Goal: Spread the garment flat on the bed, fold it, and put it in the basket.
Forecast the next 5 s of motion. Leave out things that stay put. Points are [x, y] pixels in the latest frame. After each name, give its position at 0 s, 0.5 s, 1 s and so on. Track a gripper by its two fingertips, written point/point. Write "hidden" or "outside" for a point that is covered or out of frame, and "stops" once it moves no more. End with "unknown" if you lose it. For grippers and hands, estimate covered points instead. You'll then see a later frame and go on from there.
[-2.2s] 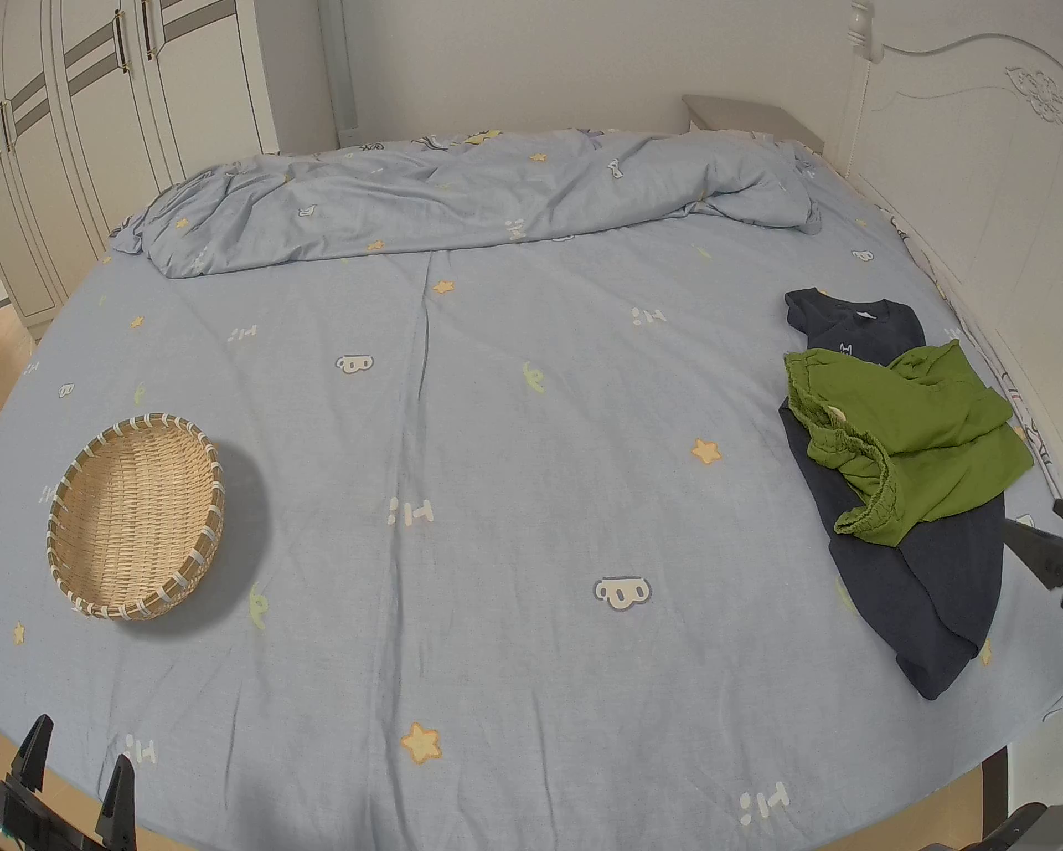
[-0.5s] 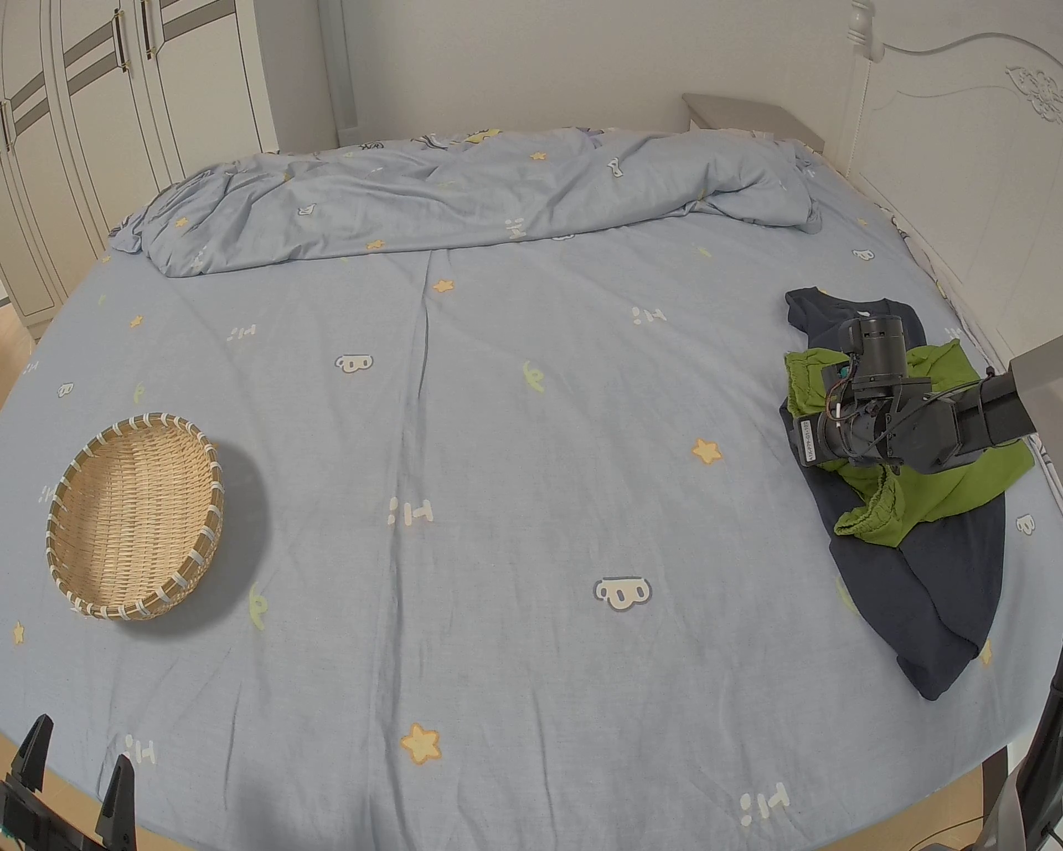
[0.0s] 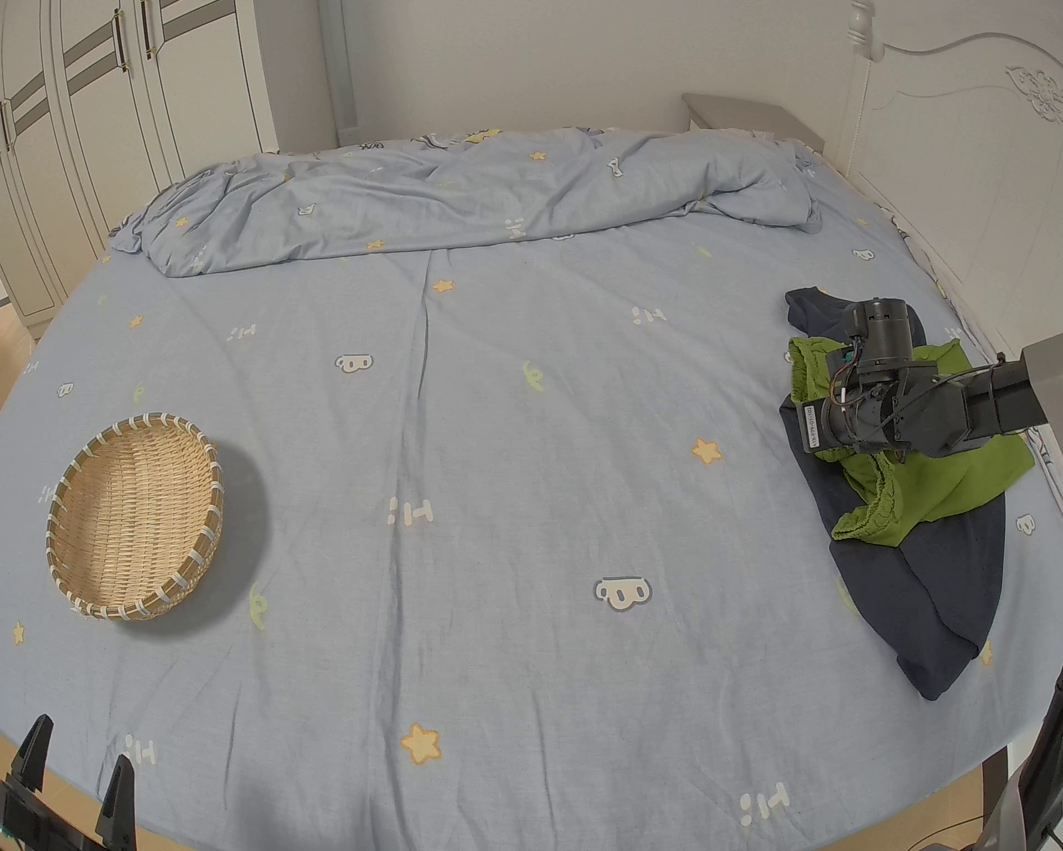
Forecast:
green drawstring shorts: [904, 431] [870, 445] [747, 517] [625, 588] [565, 613] stops
robot's left gripper: [49, 713]/[125, 755] [48, 713]/[125, 755] [49, 713]/[125, 755] [49, 713]/[125, 755] [49, 713]/[125, 755] [49, 713]/[126, 756] [18, 687]/[88, 732] [47, 637]/[86, 716] [256, 662]/[309, 705] [304, 683]/[368, 720] [354, 689]/[411, 726]
robot's right gripper: [814, 417]/[821, 416] [776, 385]/[785, 386] [647, 412]/[659, 413] [461, 439]/[476, 439] [377, 513]/[477, 501] [464, 518]/[565, 512] [636, 486]/[725, 494] [706, 485]/[788, 498] [761, 502]/[835, 520] [779, 501]/[851, 517] [783, 505]/[854, 520]

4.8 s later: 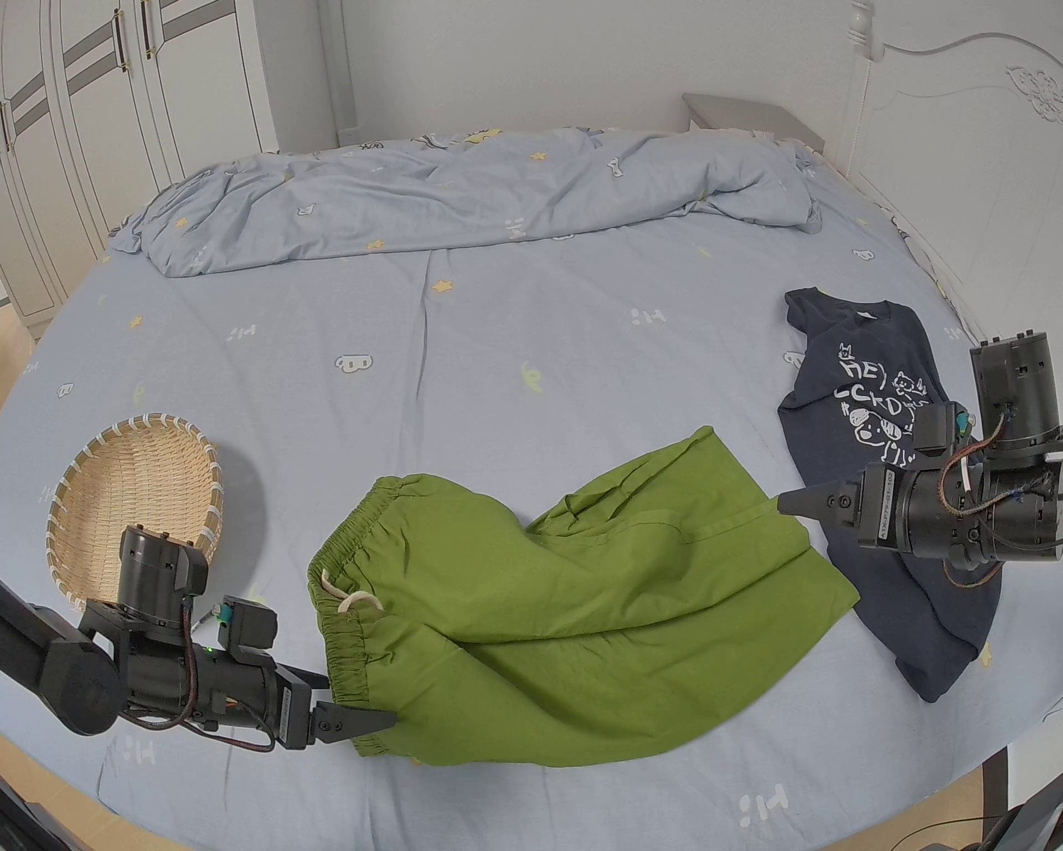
green drawstring shorts: [570, 613] [570, 613] [563, 618] [551, 621] [540, 624] [533, 622] stops
robot's left gripper: [330, 676]/[392, 714] [377, 712]/[431, 752] [376, 747]/[427, 792] [387, 769]/[394, 776] [334, 774]/[339, 776] [291, 734]/[296, 733] [284, 715]/[289, 714] [284, 713]/[289, 712] [284, 712]/[289, 710] [280, 707]/[285, 705] [270, 703]/[276, 702]
robot's right gripper: [782, 504]/[854, 519] [784, 504]/[855, 520] [785, 503]/[856, 519] [786, 503]/[857, 518] [804, 504]/[861, 530] [809, 546]/[848, 579] [797, 608]/[829, 631] [787, 602]/[811, 629] [772, 613]/[796, 639] [794, 628]/[796, 630] [816, 638]/[819, 639]

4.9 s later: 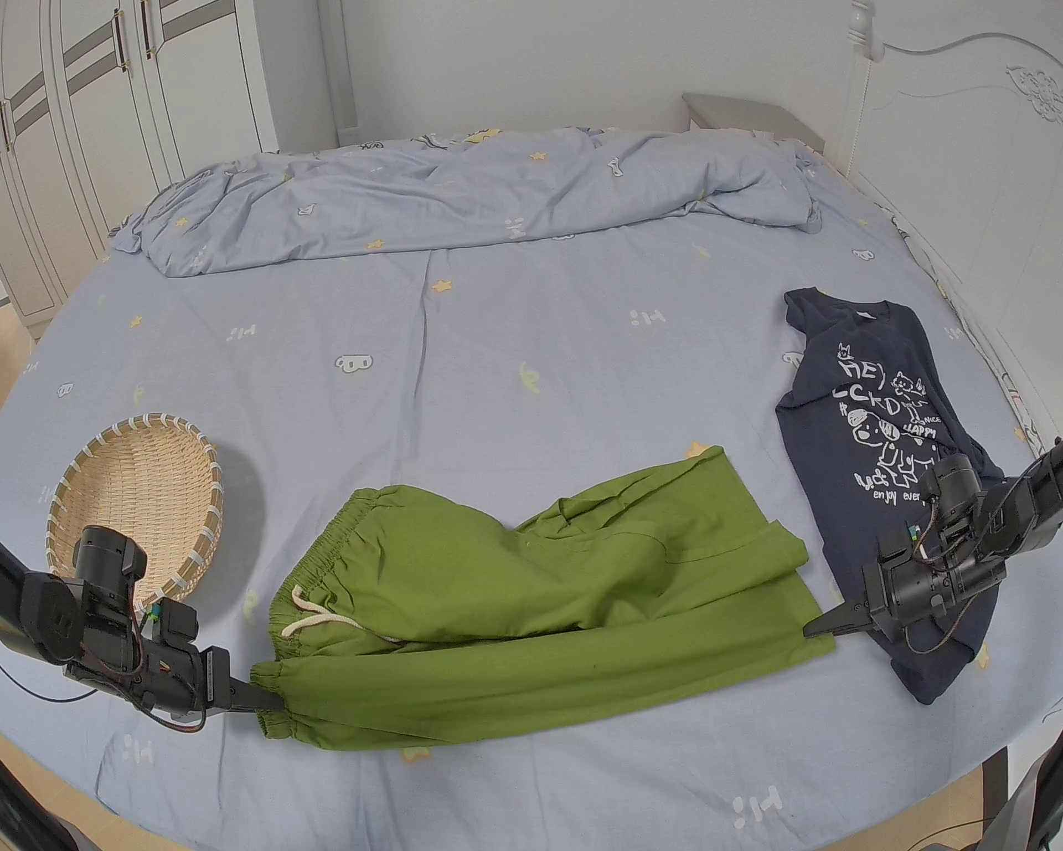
green drawstring shorts: [530, 610] [525, 647] [524, 660] [530, 668] [530, 668] [530, 668] [530, 668] [530, 668] [529, 667] [528, 665] [520, 658]
robot's left gripper: [272, 701]/[277, 700] [249, 728]/[255, 727] [244, 729]/[250, 729] [226, 746]/[280, 754] [195, 689]/[257, 695] [206, 473]/[269, 447] [298, 469]/[360, 436] [338, 505]/[400, 477] [372, 511]/[393, 503] [370, 496]/[376, 493] [326, 468]/[331, 465]
robot's right gripper: [808, 631]/[811, 633] [816, 703]/[819, 703] [811, 745]/[814, 745] [785, 751]/[826, 747] [805, 687]/[848, 689] [818, 492]/[860, 509] [793, 472]/[838, 488] [784, 487]/[830, 502] [788, 491]/[834, 506] [794, 489]/[839, 505] [786, 513]/[832, 527]

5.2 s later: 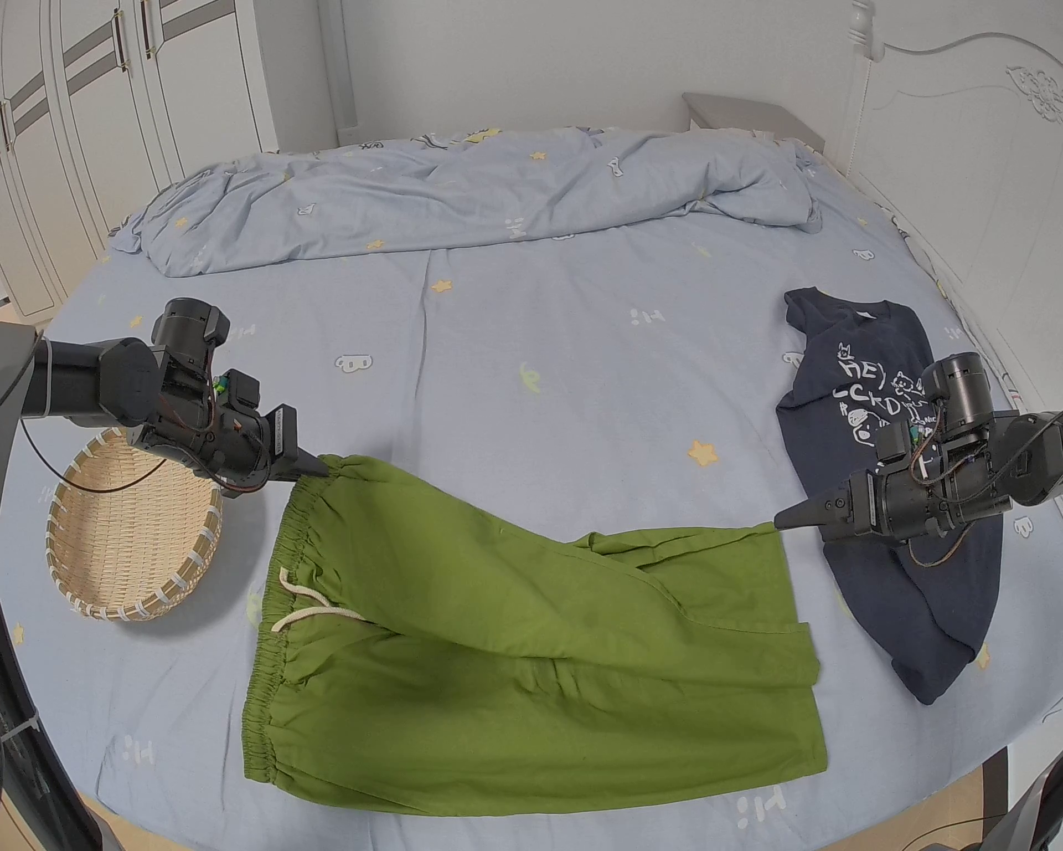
green drawstring shorts: [517, 655] [522, 665] [522, 665] [522, 665] [522, 665] [522, 665] [522, 665] [525, 657] [529, 646] [531, 619] [530, 583]
robot's left gripper: [322, 472]/[327, 470] [331, 514]/[336, 514] [320, 507]/[326, 506] [320, 507]/[325, 506] [320, 507]/[325, 506] [320, 507]/[325, 506] [320, 507]/[325, 506] [320, 507]/[325, 506] [301, 487]/[306, 486] [276, 452]/[281, 450] [262, 418]/[267, 416]
robot's right gripper: [779, 524]/[825, 536] [754, 543]/[801, 551] [752, 606]/[798, 609] [764, 625]/[810, 625] [772, 624]/[817, 625] [768, 633]/[814, 634] [775, 641]/[800, 641] [794, 635]/[797, 635] [803, 576]/[806, 577] [788, 421]/[793, 421] [738, 341]/[744, 341]

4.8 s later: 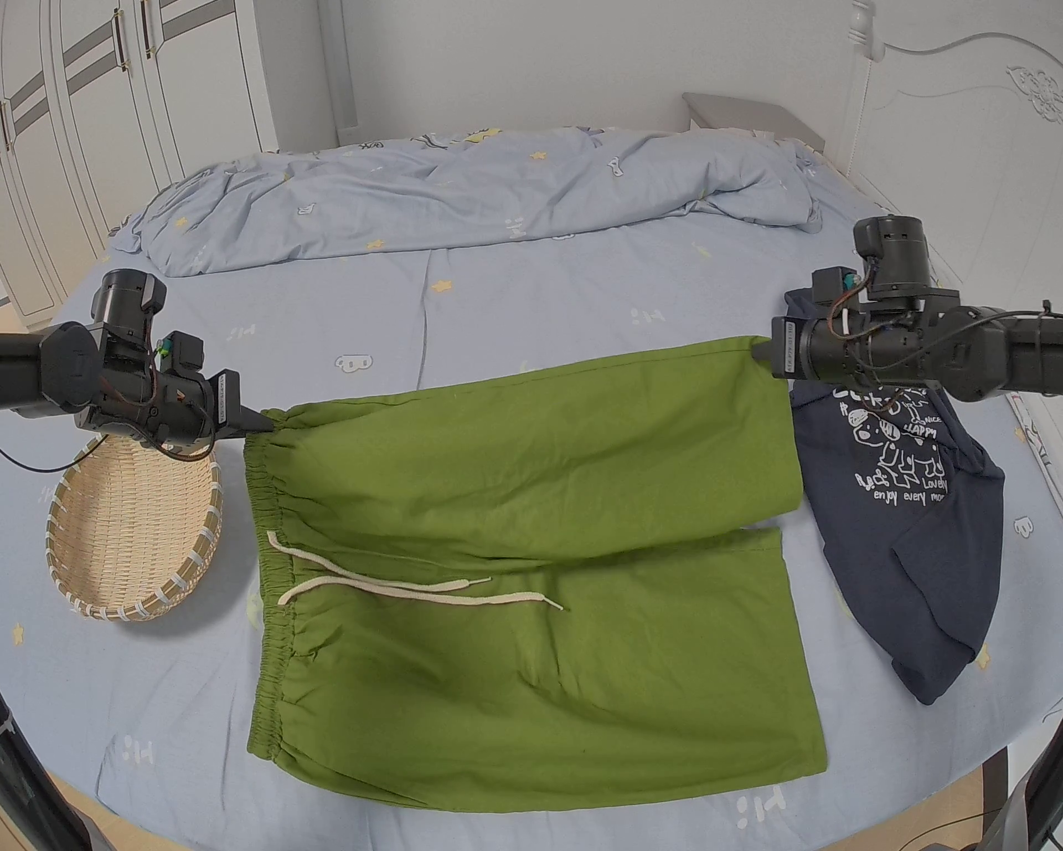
green drawstring shorts: [531, 587] [528, 577] [531, 582] [536, 595] [517, 617] [525, 612] [513, 630] stops
robot's right gripper: [756, 351]/[762, 351] [727, 346]/[733, 346] [777, 376]/[783, 376] [828, 441]/[834, 442] [785, 562]/[790, 563] [835, 533]/[839, 535] [776, 658]/[831, 652] [747, 624]/[801, 622] [713, 615]/[767, 618] [700, 614]/[751, 618] [689, 601]/[738, 611]

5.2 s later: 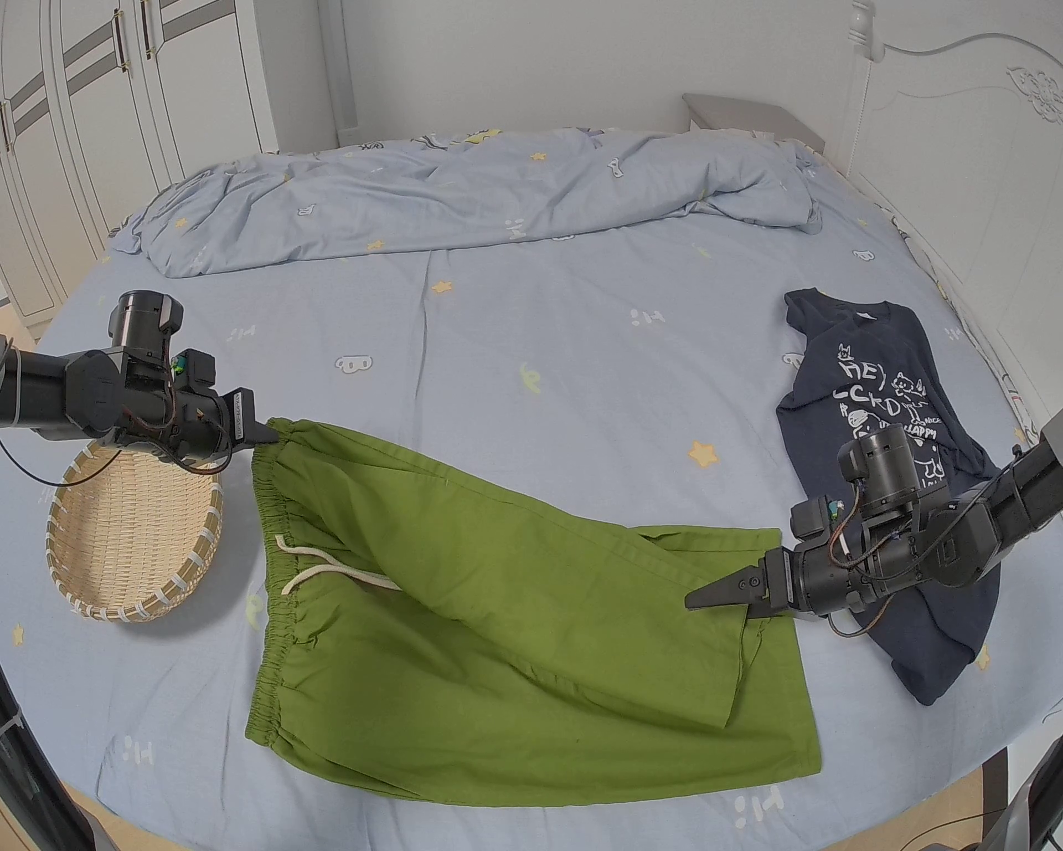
green drawstring shorts: [513, 630] [513, 630] [519, 625] [530, 600] [533, 577] [533, 582] [533, 600] stops
robot's left gripper: [270, 436]/[276, 434] [270, 436]/[275, 435] [269, 439]/[274, 437] [264, 437]/[269, 436] [263, 436]/[268, 434] [268, 435]/[273, 434] [264, 438]/[283, 433] [254, 427]/[316, 413] [241, 456]/[301, 433] [237, 592]/[291, 568] [248, 746]/[300, 739]
robot's right gripper: [690, 603]/[739, 613] [717, 616]/[720, 617] [728, 545]/[733, 545] [723, 389]/[728, 388] [751, 312]/[756, 312] [711, 352]/[716, 352] [701, 390]/[733, 387] [685, 368]/[753, 365] [736, 335]/[804, 365] [758, 480]/[820, 508] [800, 551]/[852, 572]

